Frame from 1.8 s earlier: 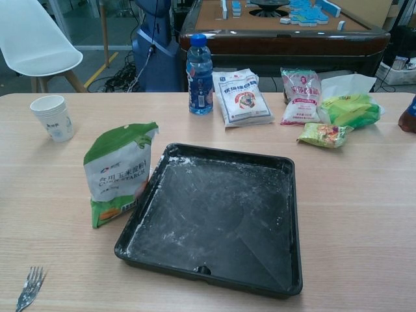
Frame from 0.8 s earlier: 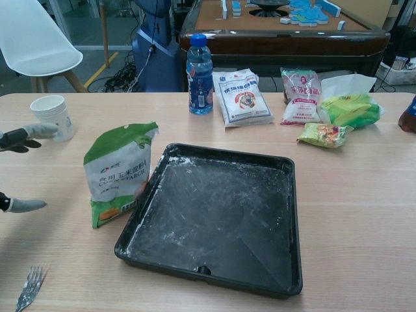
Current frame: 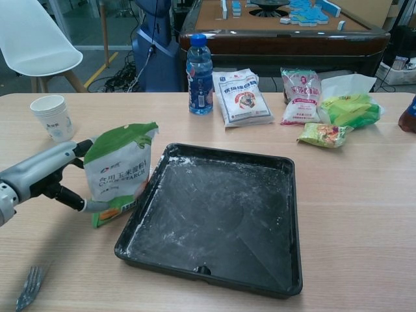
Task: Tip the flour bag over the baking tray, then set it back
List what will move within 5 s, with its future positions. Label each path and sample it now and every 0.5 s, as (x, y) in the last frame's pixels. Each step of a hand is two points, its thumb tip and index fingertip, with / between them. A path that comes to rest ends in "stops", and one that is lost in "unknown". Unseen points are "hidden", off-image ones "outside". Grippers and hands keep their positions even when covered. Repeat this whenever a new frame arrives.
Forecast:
green and white corn starch bag: (119, 172) (119, 172) (119, 170) (115, 161) (107, 145) (116, 141) (132, 167) (148, 205) (143, 195) (128, 183) (129, 191)
five-fingered robot hand: (108, 206)/(110, 140) (124, 206)/(126, 151) (126, 204)/(126, 164) (120, 190)/(119, 156) (114, 166)/(112, 137) (114, 158)/(122, 130) (125, 178)/(142, 158) (132, 199)/(153, 185) (128, 192)/(148, 178) (115, 192)/(137, 177) (115, 196)/(137, 180)

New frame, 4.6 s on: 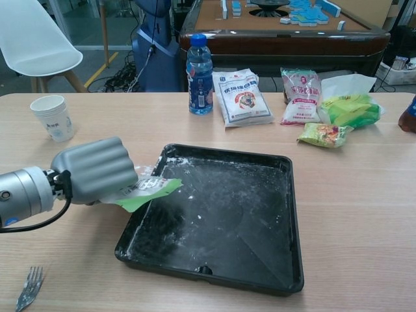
green and white corn starch bag: (124, 185) (130, 192) (123, 176) (115, 155) (111, 157) (112, 170) (112, 178) (107, 182) (116, 184) (129, 183) (128, 183)
five-fingered robot hand: (112, 195)/(135, 180) (116, 197)/(137, 180) (118, 187)/(134, 167) (115, 170)/(123, 145) (109, 172)/(113, 143) (111, 186)/(115, 152) (107, 199)/(123, 147) (97, 214)/(119, 150) (108, 217)/(127, 154) (120, 213)/(137, 155) (103, 215)/(130, 155)

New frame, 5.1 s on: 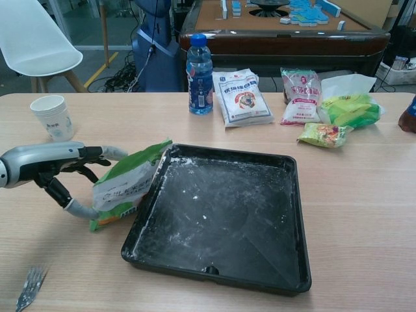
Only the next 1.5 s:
five-fingered robot hand: (98, 216)/(128, 155) (68, 194)/(99, 127) outside outside

